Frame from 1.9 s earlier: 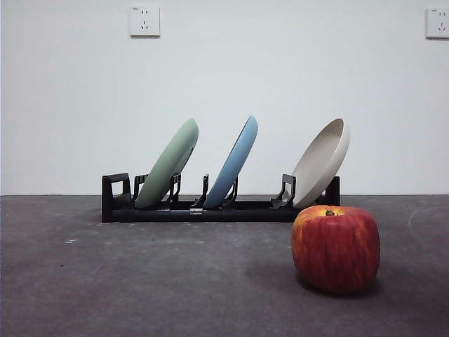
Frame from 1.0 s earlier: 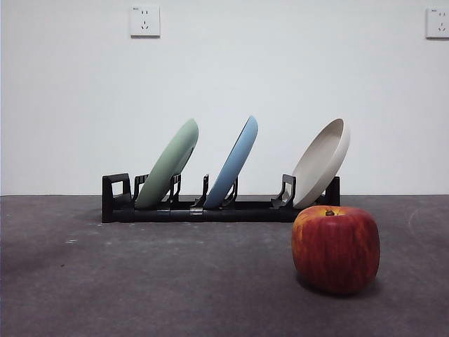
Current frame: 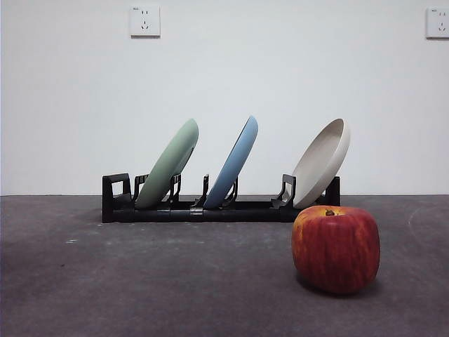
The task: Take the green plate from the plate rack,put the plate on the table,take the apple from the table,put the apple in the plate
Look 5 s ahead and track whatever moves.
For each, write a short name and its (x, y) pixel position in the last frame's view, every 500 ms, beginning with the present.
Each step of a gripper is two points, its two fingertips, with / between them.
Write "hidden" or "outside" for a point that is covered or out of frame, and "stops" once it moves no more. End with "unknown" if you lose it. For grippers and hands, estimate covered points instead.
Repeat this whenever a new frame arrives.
green plate: (167, 164) (167, 164) (167, 164) (167, 164) (167, 164) (167, 164) (167, 164) (169, 162) (172, 127) (153, 80) (119, 51)
left gripper: outside outside (21, 11)/(62, 0) (115, 49)/(157, 19) (160, 107)/(201, 95) (169, 146)/(207, 140) (183, 149)/(198, 149) (185, 143)/(191, 145) (184, 103)/(190, 104) (167, 47)/(173, 48) (139, 13)/(146, 15)

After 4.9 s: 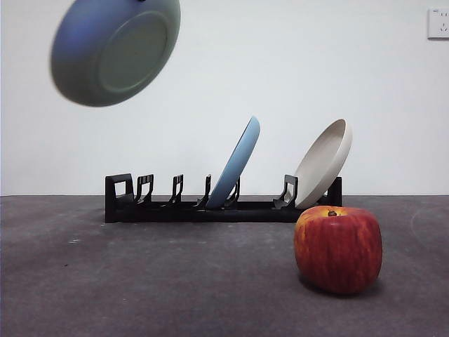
green plate: (116, 41) (141, 125) (167, 201) (183, 242) (182, 246) stops
red apple: (336, 249) (336, 249) (336, 249) (336, 249) (336, 249) (336, 249) (336, 249) (339, 247) (284, 149) (226, 175) (201, 216)
left gripper: (136, 0)/(142, 1) (163, 104)/(169, 112) (184, 196)/(190, 210) (191, 240)/(198, 263) (201, 162)/(218, 180) outside outside outside outside outside outside
right gripper: outside outside outside outside outside (325, 157)/(383, 179) (304, 232)/(373, 227) (309, 265)/(372, 247) (255, 165)/(309, 161) (199, 191)/(249, 185) (177, 235)/(226, 224)

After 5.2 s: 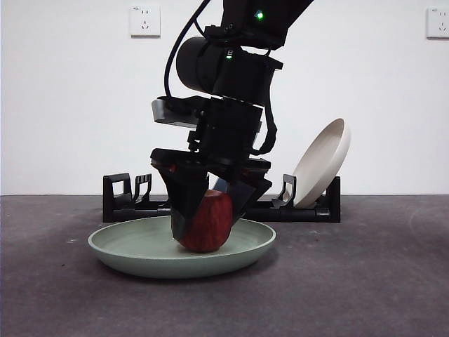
right gripper: (177, 239)/(227, 227) (191, 200)/(249, 196) (222, 125)/(286, 137) outside outside outside outside outside outside outside outside

